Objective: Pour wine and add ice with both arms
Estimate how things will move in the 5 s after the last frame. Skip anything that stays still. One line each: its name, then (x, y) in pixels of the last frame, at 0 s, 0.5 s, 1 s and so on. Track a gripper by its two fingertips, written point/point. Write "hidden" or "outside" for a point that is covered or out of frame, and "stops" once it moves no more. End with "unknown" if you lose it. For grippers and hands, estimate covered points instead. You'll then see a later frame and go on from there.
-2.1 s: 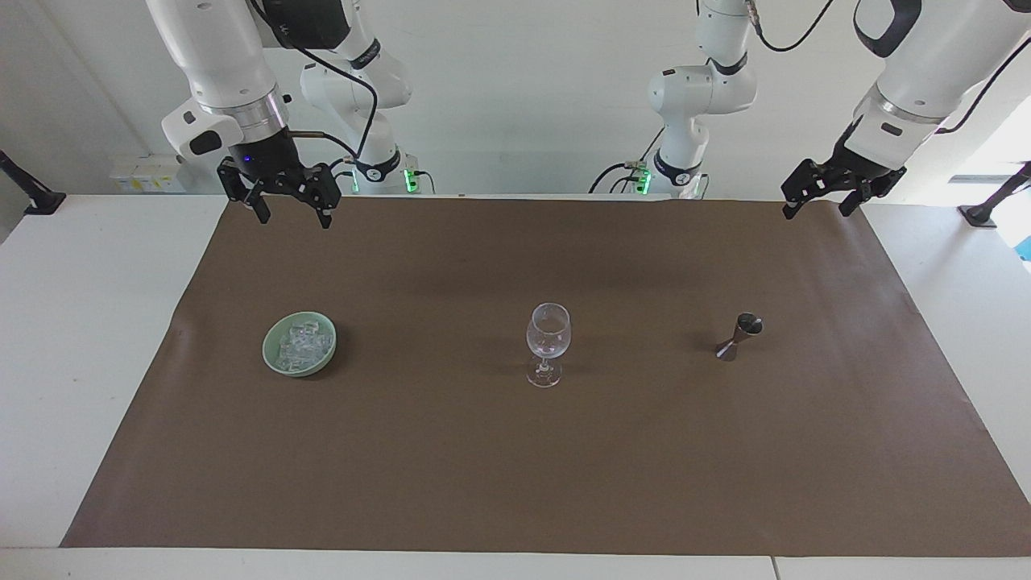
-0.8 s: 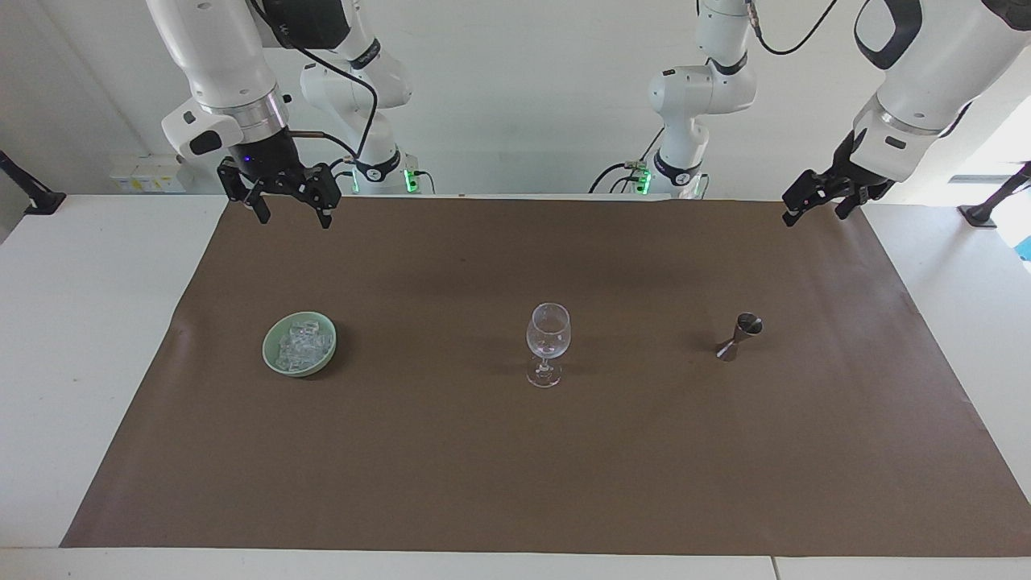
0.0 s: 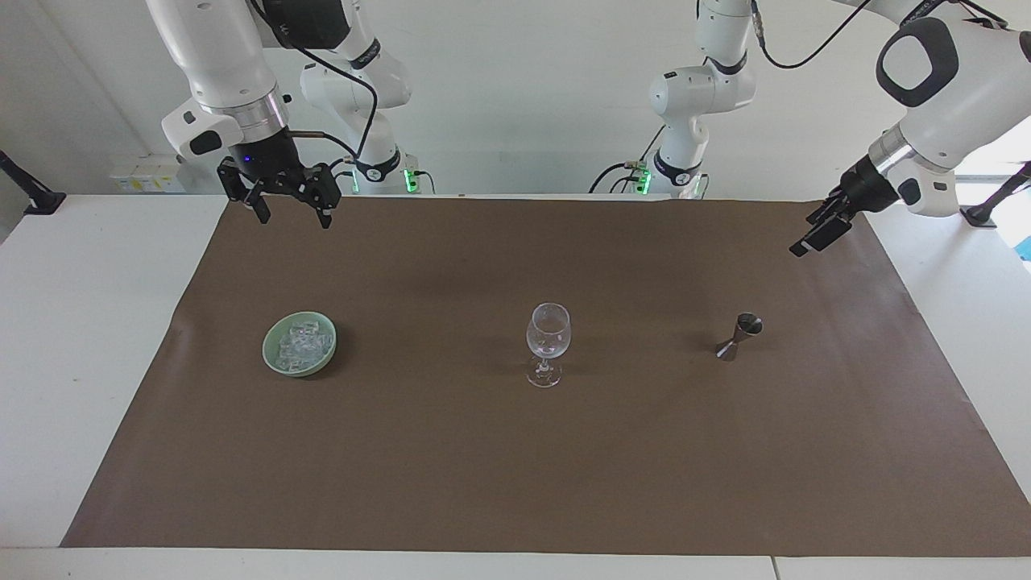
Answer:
robot's left gripper: (796, 252)/(810, 223) (806, 278)/(793, 241) (811, 298)/(783, 262) (809, 311)/(771, 278) (794, 314)/(755, 284) (783, 323)/(743, 297) (765, 342)/(723, 318) (759, 348)/(716, 326) (754, 350)/(717, 332) (743, 349)/(725, 340) (739, 348)/(729, 343)

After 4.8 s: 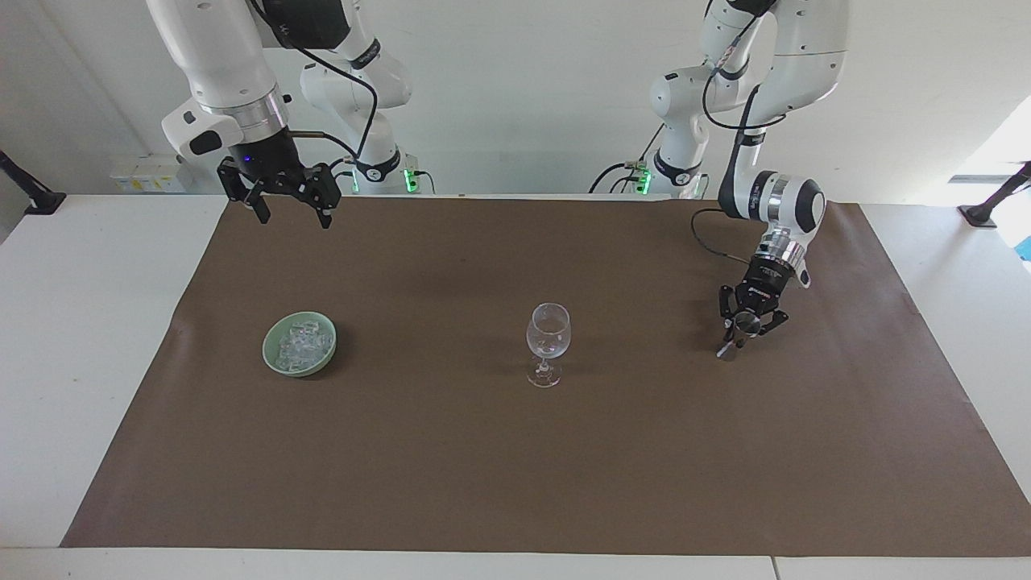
metal jigger: (738, 335) (736, 337) (742, 341) (733, 341) (698, 335) (658, 326) (627, 322) (604, 324) (590, 323) (585, 323) (581, 322)
robot's left gripper: (741, 348)/(727, 342) (740, 348)/(730, 343) (752, 353)/(742, 349) (736, 357)/(725, 352) (705, 352)/(694, 347) (661, 341)/(650, 335) (630, 337)/(619, 332) (609, 340)/(599, 334) (597, 338)/(587, 333) (594, 339)/(585, 334) (587, 337)/(580, 332)

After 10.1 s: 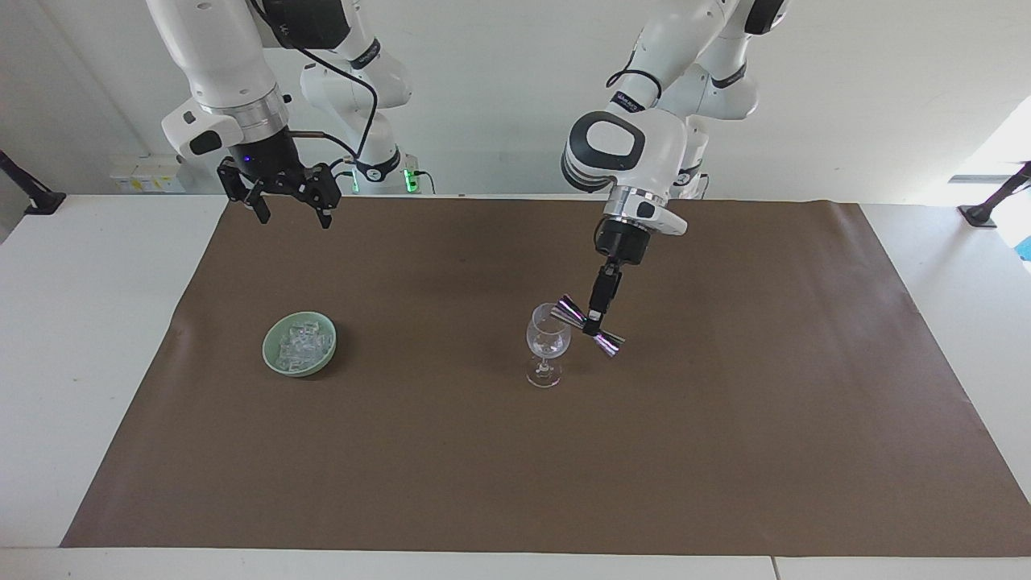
metal jigger: (588, 325) (588, 325) (590, 324) (590, 324) (590, 325) (587, 327) (586, 327) (586, 327) (586, 327) (593, 331) (609, 336)

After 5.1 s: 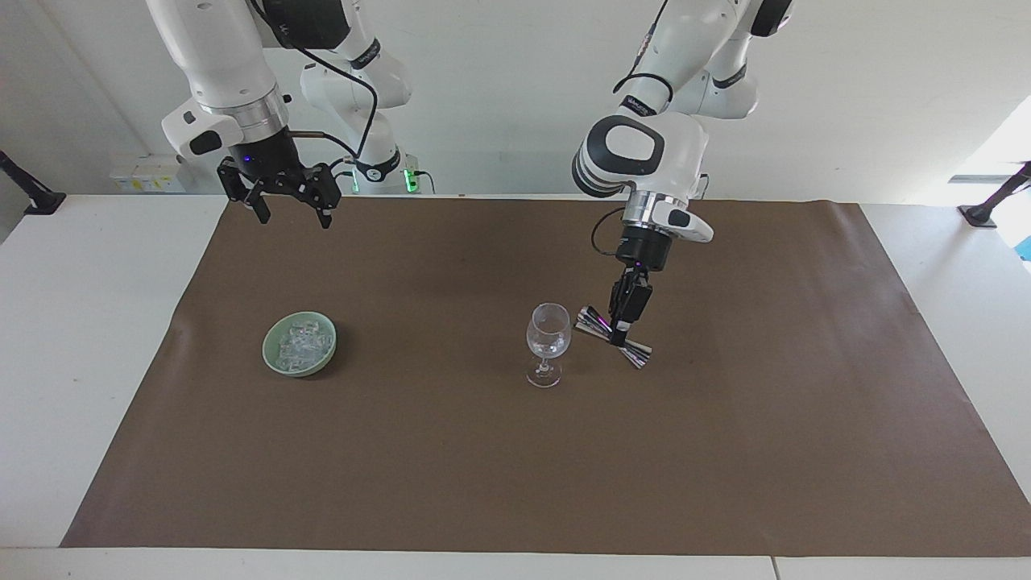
metal jigger: (612, 337) (654, 334) (687, 332) (726, 330) (755, 331) (758, 335) stops
robot's left gripper: (616, 347)/(613, 345) (663, 346)/(655, 344) (698, 346)/(686, 342) (731, 344)/(719, 339) (758, 343)/(747, 338) (760, 351)/(751, 345) (758, 354)/(749, 348) (755, 355)/(746, 349) (762, 358)/(739, 344) (774, 357)/(734, 330) (788, 345)/(756, 315)
robot's right gripper: (268, 219)/(325, 223) (268, 219)/(325, 223) (268, 219)/(325, 223) (268, 219)/(325, 223) (268, 219)/(325, 223) (268, 219)/(325, 223) (268, 219)/(325, 223) (267, 219)/(324, 224) (261, 286)/(315, 291) (271, 333)/(315, 339) (280, 340)/(317, 347)

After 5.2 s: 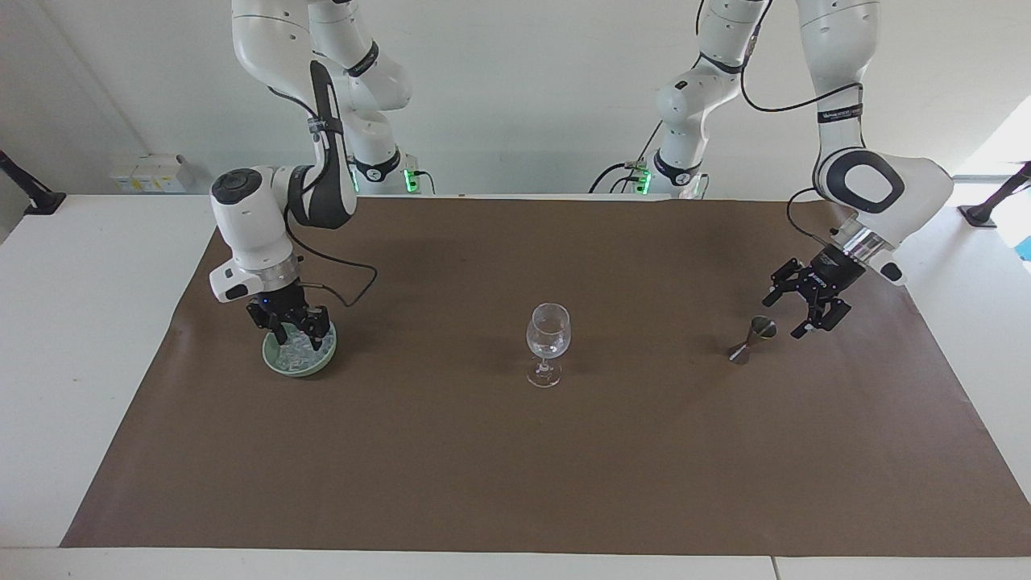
clear ice cube: (301, 343) (301, 343) (303, 330) (336, 316) (420, 297) (502, 295) (543, 307) (554, 313) stops
robot's left gripper: (794, 337)/(766, 308) (816, 320)/(798, 293) (826, 308)/(825, 286) (827, 287)/(849, 270) (824, 263)/(861, 252) (825, 227)/(875, 218) (791, 222)/(844, 217) (794, 217)/(847, 211) stops
robot's right gripper: (283, 341)/(317, 346) (295, 345)/(310, 347) (295, 333)/(311, 334) (329, 317)/(346, 318) (411, 294)/(428, 295) (501, 292)/(518, 291) (534, 317)/(551, 316) (547, 316)/(563, 315) stops

